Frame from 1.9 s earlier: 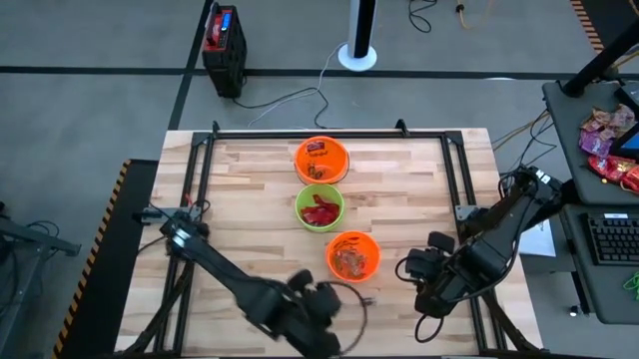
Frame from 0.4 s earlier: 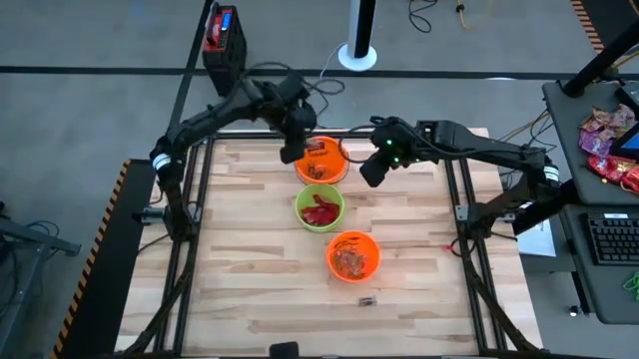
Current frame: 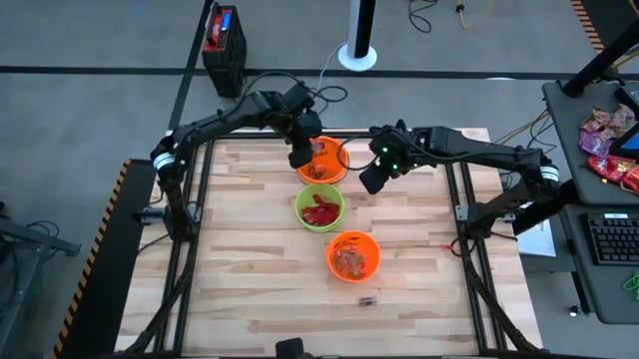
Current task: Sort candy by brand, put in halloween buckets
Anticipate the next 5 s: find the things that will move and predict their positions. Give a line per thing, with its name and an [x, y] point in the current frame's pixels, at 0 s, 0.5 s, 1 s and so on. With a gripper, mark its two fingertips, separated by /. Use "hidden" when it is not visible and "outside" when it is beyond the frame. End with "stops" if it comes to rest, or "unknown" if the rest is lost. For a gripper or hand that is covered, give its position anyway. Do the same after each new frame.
small brown wrapped candy: [367, 301] [367, 301] [367, 301] hidden hidden hidden hidden [332, 200] [327, 167] [326, 153] [323, 170]
small brown wrapped candy: [316, 149] [321, 171] stops
robot's left gripper: [310, 146]/[311, 151] [306, 145]/[308, 155] [295, 176]/[299, 190] [283, 217]/[287, 232] [287, 221]/[291, 234] [289, 225]/[293, 239] [299, 225]/[302, 239] [294, 216]/[298, 230] [280, 195]/[286, 209] [285, 201]/[290, 214] [278, 182]/[286, 194]
robot's right gripper: [369, 176]/[375, 171] [376, 211]/[382, 205] [396, 297]/[396, 287] [373, 307]/[374, 297] [369, 306]/[370, 300] [370, 307]/[370, 307] [349, 272]/[349, 272] [333, 202]/[333, 202] [327, 156]/[327, 156] [328, 152]/[328, 152] [330, 150]/[331, 150]

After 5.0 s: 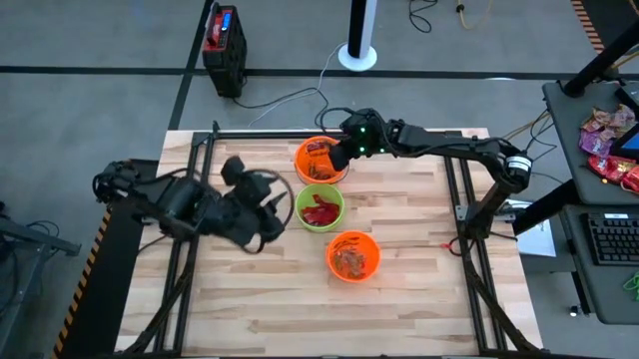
robot's left gripper: [278, 182]/[286, 194] [276, 138]/[284, 149] [261, 124]/[268, 134] [269, 131]/[275, 142] [224, 140]/[228, 150] [223, 161]/[225, 169] [248, 180]/[252, 189] [246, 184]/[250, 194] stops
robot's right gripper: [330, 150]/[331, 150] [329, 148]/[333, 145] [330, 144]/[332, 137] [346, 138]/[346, 133] [344, 135]/[344, 131] [344, 137]/[345, 134] [345, 140]/[345, 136] [345, 140]/[345, 136] [345, 140]/[345, 136] [345, 142]/[346, 139] [379, 188]/[378, 184]

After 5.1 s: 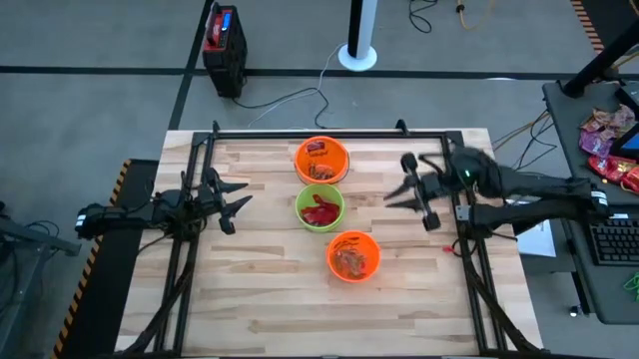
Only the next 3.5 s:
robot's right gripper: [384, 200]/[382, 196] [397, 210]/[396, 206] [401, 213]/[401, 209] stops

